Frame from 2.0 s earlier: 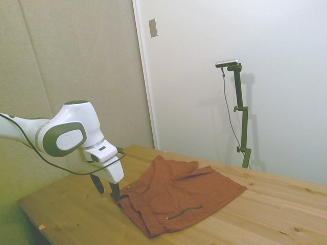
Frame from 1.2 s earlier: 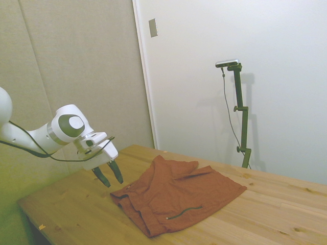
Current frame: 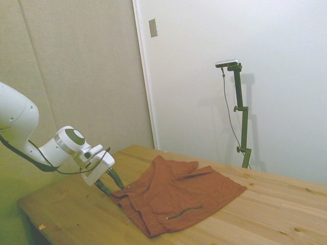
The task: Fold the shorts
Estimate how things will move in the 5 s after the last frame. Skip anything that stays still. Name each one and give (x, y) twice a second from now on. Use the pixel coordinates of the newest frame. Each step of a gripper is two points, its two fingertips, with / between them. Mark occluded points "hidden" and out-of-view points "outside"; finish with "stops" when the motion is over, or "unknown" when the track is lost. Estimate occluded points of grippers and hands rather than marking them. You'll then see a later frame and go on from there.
rust-brown shorts: (175, 195) (175, 195) (175, 195) (175, 195) (166, 196) (160, 198) (162, 198) (164, 200) (166, 201) stops
gripper: (122, 187)/(113, 195) (122, 189)/(113, 196) (119, 194)/(114, 198) (114, 198)/(113, 199) (102, 200)/(102, 200) (97, 202)/(97, 202) (108, 178)/(108, 178) (126, 186)/(126, 186) (132, 206)/(132, 206) (130, 225)/(129, 224) (130, 226)/(124, 219)

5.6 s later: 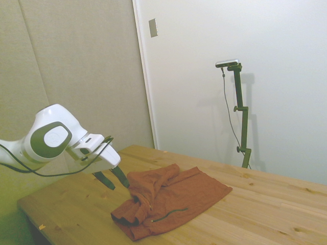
gripper: (127, 186)/(115, 187) (136, 175)/(125, 181) (133, 172)/(123, 178) (130, 170)/(121, 177) (134, 171)/(124, 178) (140, 172)/(131, 179) (142, 171)/(133, 177) (141, 173)/(134, 177) (140, 175)/(136, 177) (138, 177)/(138, 177) (144, 170)/(144, 170)

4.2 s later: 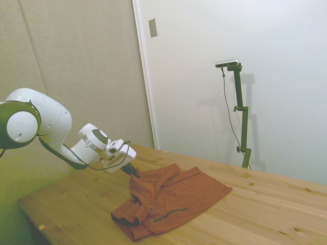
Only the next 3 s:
rust-brown shorts: (167, 201) (167, 201) (169, 201) (171, 201) (173, 203) (176, 206) (176, 206)
gripper: (139, 176)/(137, 177) (139, 177)/(139, 177) (152, 167)/(152, 167) (179, 168)/(179, 168) (203, 175)/(203, 175) (233, 177)/(230, 177) (180, 170)/(172, 168)

